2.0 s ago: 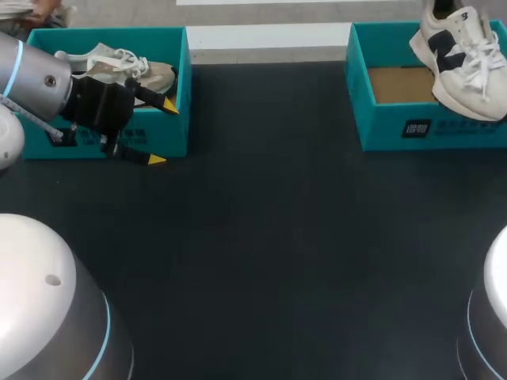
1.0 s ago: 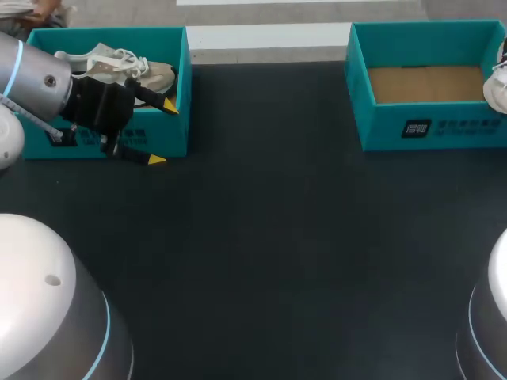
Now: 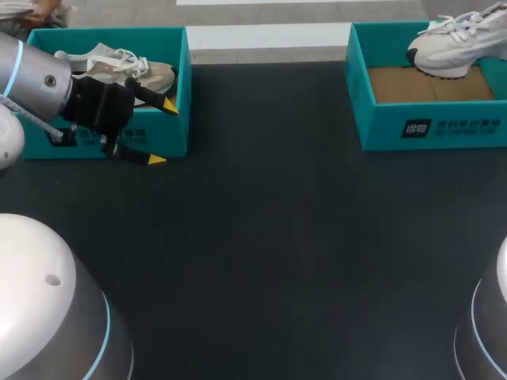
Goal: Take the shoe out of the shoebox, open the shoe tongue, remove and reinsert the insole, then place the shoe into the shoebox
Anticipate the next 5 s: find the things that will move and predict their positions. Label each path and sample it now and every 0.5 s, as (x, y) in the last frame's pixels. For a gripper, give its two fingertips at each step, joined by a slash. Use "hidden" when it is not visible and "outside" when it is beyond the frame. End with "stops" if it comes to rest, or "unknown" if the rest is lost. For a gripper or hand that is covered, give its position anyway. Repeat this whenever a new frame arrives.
white sneaker with black logo: (466, 44) (459, 41) (455, 54) (450, 67) (445, 80) (445, 90) (446, 97) stops
robot's right gripper: outside outside outside outside (504, 83)/outside (502, 98)/outside (500, 112)/outside (494, 115)/outside (484, 105)/outside (483, 81)/outside (474, 72)/outside

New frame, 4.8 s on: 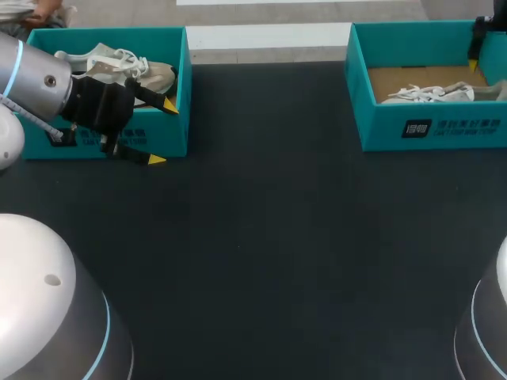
robot's left gripper: (175, 119)/(164, 161) (170, 112)/(157, 154) (144, 87)/(118, 122) (144, 86)/(109, 112) (102, 66)/(63, 78) (82, 58)/(42, 62) (76, 54)/(36, 56) (69, 49)/(30, 51) (75, 55)/(39, 55) (69, 63)/(51, 62) (65, 71)/(51, 69)

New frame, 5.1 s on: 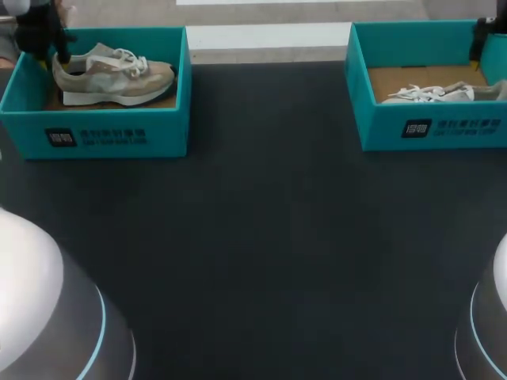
beige sneaker: (112, 78) (110, 71) (103, 52) (87, 20) (72, 3) (74, 5) (103, 15) (149, 36) (196, 63) (214, 77) (228, 108)
robot's left gripper: (64, 73)/(51, 71) (60, 77)/(53, 76) (52, 62)/(48, 61) (30, 15)/(25, 14) outside outside (31, 11)/(25, 10) (68, 35)/(61, 33) (118, 65)/(111, 64) (137, 81)/(131, 79) (136, 99)/(129, 97)

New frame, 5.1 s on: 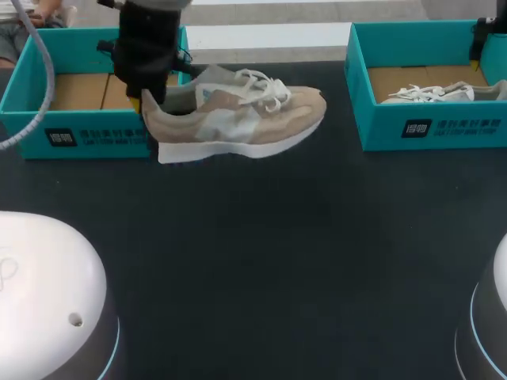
beige sneaker: (231, 116) (281, 174) (292, 207) (278, 224) (269, 236) stops
robot's left gripper: (147, 114)/(140, 112) (201, 176)/(194, 174) (214, 205)/(207, 204) (205, 223)/(199, 222) (201, 231)/(196, 230) (229, 222)/(192, 219) (202, 205)/(154, 214) (188, 199)/(142, 217) (159, 200)/(120, 228) (134, 210)/(108, 246) (121, 210)/(110, 248)

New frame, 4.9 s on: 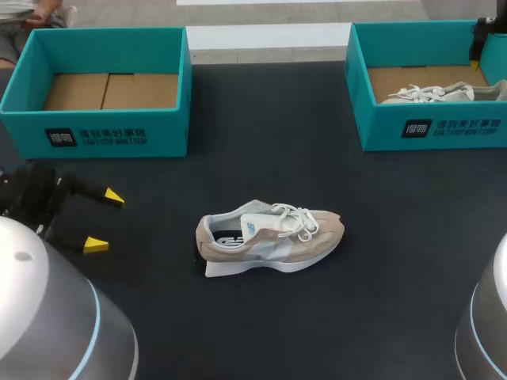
robot's left gripper: (123, 210)/(109, 247) (125, 231)/(121, 269) (130, 240)/(132, 277) (136, 244)/(137, 282) (166, 237)/(167, 274) (188, 231)/(191, 267) (202, 231)/(208, 266) (220, 229)/(226, 264) (225, 229)/(229, 260) (222, 228)/(223, 259) (221, 229)/(222, 259)

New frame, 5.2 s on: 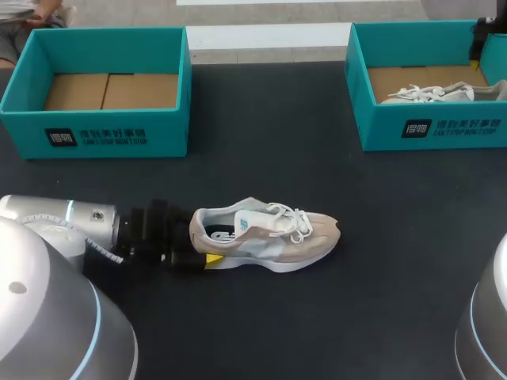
robot's right gripper: (475, 73)/outside (439, 72)/(484, 74) (390, 98)/(436, 102) (390, 99)/(436, 103) (356, 127)/(403, 132) (305, 152)/(352, 156) (260, 191)/(308, 191) (245, 196)/(293, 194) (224, 222)/(270, 218) (230, 224)/(273, 216) (241, 235)/(280, 222)

